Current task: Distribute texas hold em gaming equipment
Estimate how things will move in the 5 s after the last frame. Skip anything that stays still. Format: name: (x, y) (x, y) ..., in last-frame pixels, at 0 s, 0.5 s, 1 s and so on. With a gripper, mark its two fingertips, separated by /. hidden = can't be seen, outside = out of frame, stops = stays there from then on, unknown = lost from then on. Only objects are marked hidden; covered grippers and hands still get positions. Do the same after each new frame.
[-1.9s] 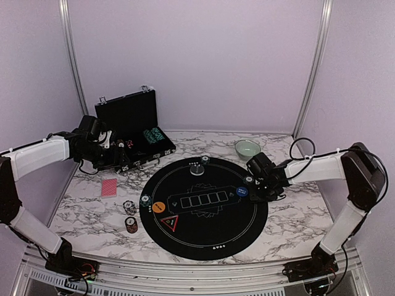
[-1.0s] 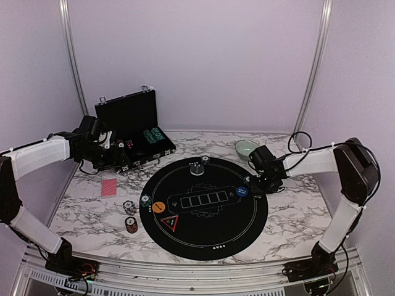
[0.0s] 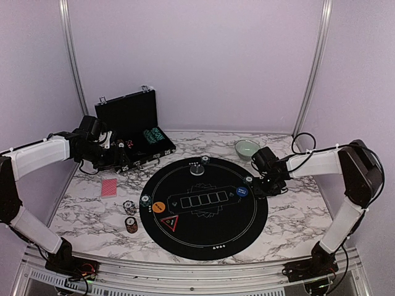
left gripper: (125, 166)/(128, 160) (125, 166)/(128, 160) (125, 166)/(128, 160) (125, 166)/(128, 160) (125, 169)/(128, 162) (126, 182)/(130, 174) (128, 191)/(132, 183) (130, 196)/(134, 188) (132, 201)/(137, 193) (129, 206)/(137, 200) (127, 209)/(137, 203)
right gripper: (256, 196)/(260, 190) (256, 196)/(260, 190) (256, 197)/(260, 189) (254, 193)/(257, 184) (246, 180)/(247, 171) (237, 175)/(237, 166) (233, 174)/(233, 165) stops

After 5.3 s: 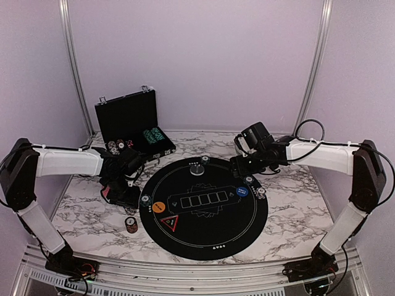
black and white chip stack: (129, 206) (129, 206) (129, 206) (129, 206) (129, 206) (129, 206) (130, 203) (138, 194) (145, 187) (149, 186) (149, 188)
left gripper: (127, 208)/(137, 203) (127, 208)/(137, 203) (127, 208)/(137, 203) (128, 208)/(136, 204) (128, 209)/(134, 204) (128, 209)/(134, 204) (129, 206)/(135, 201) (136, 197)/(143, 193) (143, 189)/(150, 185) (146, 188)/(153, 184) (146, 189)/(154, 186)

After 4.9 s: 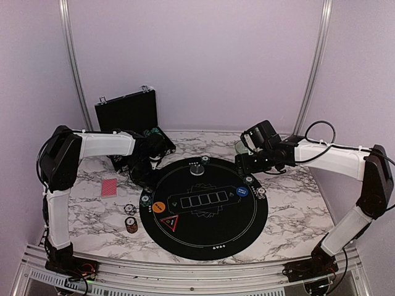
black and white chip stack: (130, 210) (130, 210) (130, 210) (130, 210) (130, 210) (130, 210) (130, 210) (130, 210) (130, 210) (130, 208) (132, 201)
left gripper: (146, 189)/(154, 186) (145, 190)/(154, 187) (146, 187)/(156, 182) (143, 185)/(153, 180) (133, 195)/(140, 189) (129, 206)/(137, 199) (128, 212)/(138, 206) (128, 214)/(138, 208) (128, 213)/(136, 208) (128, 211)/(136, 207) (130, 204)/(137, 200)

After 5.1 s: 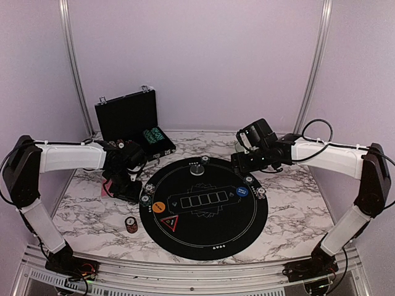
black and white chip stack: (133, 200) (142, 188) (159, 181) (175, 188) (180, 192) stops
left gripper: (131, 203)/(138, 199) (141, 190)/(147, 186) (156, 183)/(163, 180) (171, 189)/(179, 186) (174, 193)/(185, 190) (168, 183)/(180, 179) (150, 161)/(158, 156) (123, 167)/(126, 160) stops
right gripper: (234, 173)/(233, 164) (235, 175)/(234, 165) (235, 176)/(235, 166) (235, 176)/(235, 167) (235, 177)/(235, 168) (228, 178)/(227, 169) (205, 182)/(205, 173) (176, 193)/(183, 186) (175, 196)/(183, 189) stops

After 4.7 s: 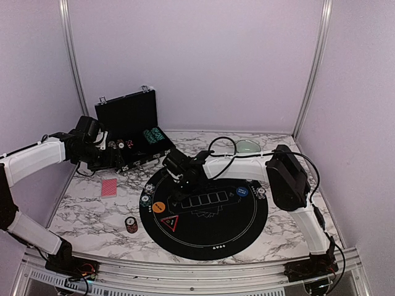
black and white chip stack: (180, 192) (180, 192) (178, 188) (181, 175) (185, 168) (189, 164) (192, 162) stops
right gripper: (174, 198)/(183, 191) (175, 196)/(183, 191) (173, 191)/(180, 185) (177, 178)/(184, 172) (182, 171)/(189, 166) (185, 167)/(192, 162) (188, 164)/(195, 160) (189, 163)/(197, 159) stops

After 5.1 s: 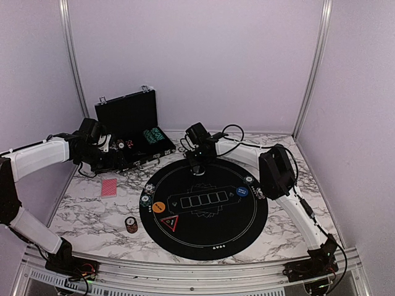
left gripper: (124, 170)/(127, 162) (124, 170)/(127, 162) (125, 171)/(128, 164) (129, 182)/(133, 175) (132, 202)/(136, 194) (133, 220)/(138, 211) (131, 229)/(138, 220) (129, 231)/(139, 224) (129, 229)/(138, 223) stops
right gripper: (188, 163)/(198, 158) (188, 161)/(198, 156) (188, 158)/(196, 152) (188, 160)/(194, 153) (195, 161)/(198, 153) (200, 162)/(200, 153) (202, 163)/(202, 153) stops

